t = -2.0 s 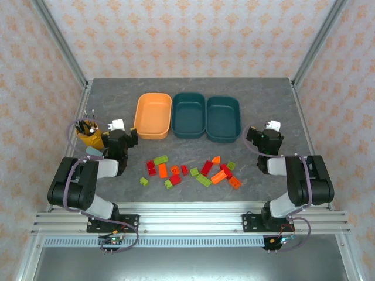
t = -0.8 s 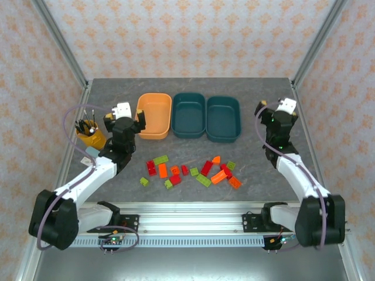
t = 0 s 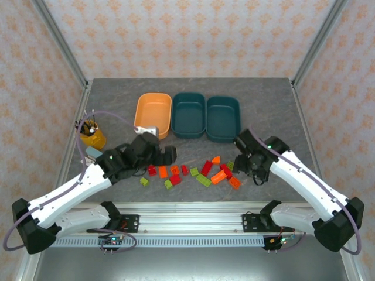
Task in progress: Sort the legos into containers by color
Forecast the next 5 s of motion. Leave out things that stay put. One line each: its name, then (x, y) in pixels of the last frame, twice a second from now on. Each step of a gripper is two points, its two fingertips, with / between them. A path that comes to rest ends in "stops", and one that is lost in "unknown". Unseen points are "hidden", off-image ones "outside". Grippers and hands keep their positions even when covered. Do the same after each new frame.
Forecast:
orange studded lego brick: (234, 183) (234, 183) (234, 183) (239, 181) (235, 161) (230, 140) (227, 129) (226, 123) hidden (225, 121) (225, 121)
robot's left gripper: (150, 150)/(172, 150) (149, 163)/(171, 164) (149, 164)/(170, 165) (150, 164)/(171, 165) (162, 167)/(182, 171) (168, 151)/(189, 152) (159, 127)/(179, 119) (149, 142)/(169, 133) (132, 174)/(149, 163) (136, 186)/(147, 176) (141, 186)/(145, 181)
robot's right gripper: (240, 170)/(258, 175) (229, 188)/(247, 187) (231, 184)/(246, 185) (235, 181)/(247, 183) (235, 181)/(242, 183) (235, 157)/(242, 160) (220, 118)/(225, 120) (219, 119)/(229, 122) (193, 133)/(206, 133) (190, 162)/(203, 160) (189, 161)/(202, 159)

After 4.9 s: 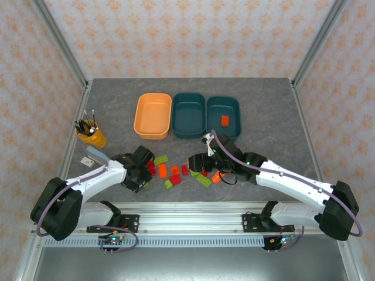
small green lego brick: (144, 183) hidden (154, 120) (153, 121) stops
robot's left gripper: (140, 187)/(146, 181) (140, 158)/(144, 155) (149, 118)/(154, 115) (147, 126)/(157, 122) (137, 106)/(153, 98) (134, 140)/(153, 134) (140, 162)/(158, 157) (140, 157)/(157, 151) stops
robot's right gripper: (190, 162)/(202, 159) (184, 136)/(198, 135) (190, 105)/(204, 111) (196, 115)/(211, 121) (215, 118)/(230, 125) (228, 133)/(243, 141) (231, 156)/(245, 163) (226, 156)/(238, 162) (229, 155)/(238, 161) (228, 160)/(240, 169) (226, 160)/(234, 172)

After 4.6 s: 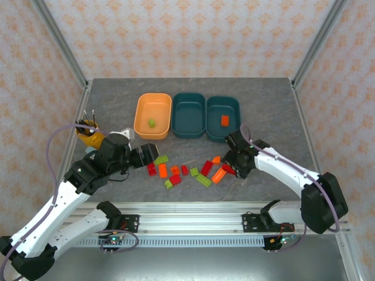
narrow red lego brick: (229, 169) (226, 168) (223, 166) (220, 165) (211, 151) (202, 137) (192, 124) stops
robot's left gripper: (139, 155)/(156, 150) (139, 155)/(156, 150) (139, 155)/(155, 150) (139, 156)/(155, 151) (138, 156)/(154, 151) (147, 155)/(162, 150) (150, 128)/(166, 118) (147, 123)/(162, 113) (138, 133)/(154, 124) (155, 148)/(170, 153) (156, 153)/(168, 161)
robot's right gripper: (228, 162)/(239, 171) (225, 160)/(233, 171) (225, 161)/(231, 172) (224, 161)/(228, 169) (223, 161)/(225, 167) (226, 152)/(228, 156) (193, 119)/(197, 121) (188, 116)/(193, 119) (184, 103)/(194, 106) (194, 152)/(205, 151) (199, 152)/(210, 151)

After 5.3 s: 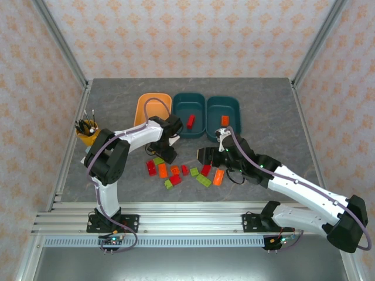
long green lego brick: (161, 160) (161, 160) (162, 161) (161, 150) (160, 137) (159, 127) (162, 130) hidden (162, 130) stops
long orange lego brick: (219, 177) (219, 177) (219, 177) (219, 177) (219, 177) (219, 177) (219, 177) (219, 177) (219, 177) (219, 149) (220, 120)
robot's left gripper: (156, 153)/(168, 161) (158, 157)/(167, 161) (160, 158)/(166, 161) (159, 147)/(165, 149) (154, 115)/(160, 116) (156, 126)/(163, 126) (153, 118)/(167, 117) (160, 130)/(177, 129) (154, 155)/(171, 152) (159, 148)/(175, 143) (171, 114)/(187, 106)
robot's right gripper: (199, 152)/(211, 152) (199, 151)/(210, 151) (200, 151)/(211, 151) (200, 146)/(212, 146) (190, 129)/(204, 131) (186, 120)/(200, 124) (194, 128)/(209, 131) (212, 161)/(228, 164) (214, 174)/(225, 177) (219, 150)/(225, 152) (217, 117)/(223, 118)

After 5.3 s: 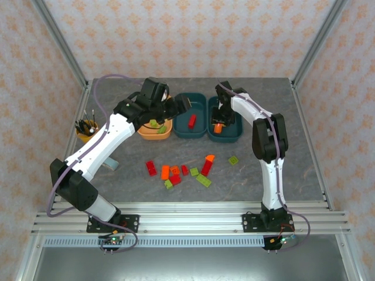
wide red lego brick: (151, 168) (151, 168) (151, 168) (151, 167) (152, 166) (173, 122) (182, 125) (181, 127) stops
robot's left gripper: (172, 114)/(187, 106) (152, 130)/(169, 123) (138, 166)/(155, 159) (145, 170)/(155, 166) (148, 165)/(154, 162) (173, 117)/(179, 116) (178, 122)/(184, 123) (176, 125)/(186, 125) (173, 107)/(186, 105) (143, 143)/(158, 139) (134, 153)/(149, 148)
robot's right gripper: (215, 124)/(221, 125) (215, 116)/(225, 117) (182, 156)/(197, 151) (183, 157)/(198, 152) (187, 153)/(203, 149) (209, 114)/(224, 120) (211, 110)/(225, 118) (215, 115)/(229, 123) (223, 123)/(237, 129) (215, 143)/(230, 146) (213, 145)/(228, 149)

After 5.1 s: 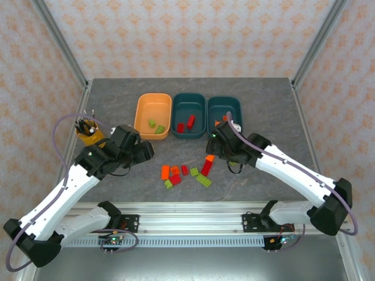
orange sloped lego piece: (210, 158) (210, 158) (210, 158) hidden (226, 123) (226, 126) (228, 131) stops
robot's left gripper: (134, 155)/(149, 150) (140, 158)/(155, 153) (142, 157)/(157, 152) (142, 157)/(157, 152) (153, 150)/(167, 145) (181, 126)/(197, 122) (186, 123)/(203, 120) (177, 135)/(193, 133) (189, 160)/(203, 162) (197, 161)/(210, 162) (218, 159)/(232, 163)
robot's right gripper: (212, 147)/(227, 151) (206, 156)/(221, 161) (204, 155)/(216, 160) (207, 158)/(213, 160) (221, 123)/(227, 125) (226, 130)/(231, 132) (222, 129)/(232, 131) (226, 111)/(241, 116) (233, 162)/(252, 170) (235, 164)/(251, 171) (250, 162)/(264, 170)

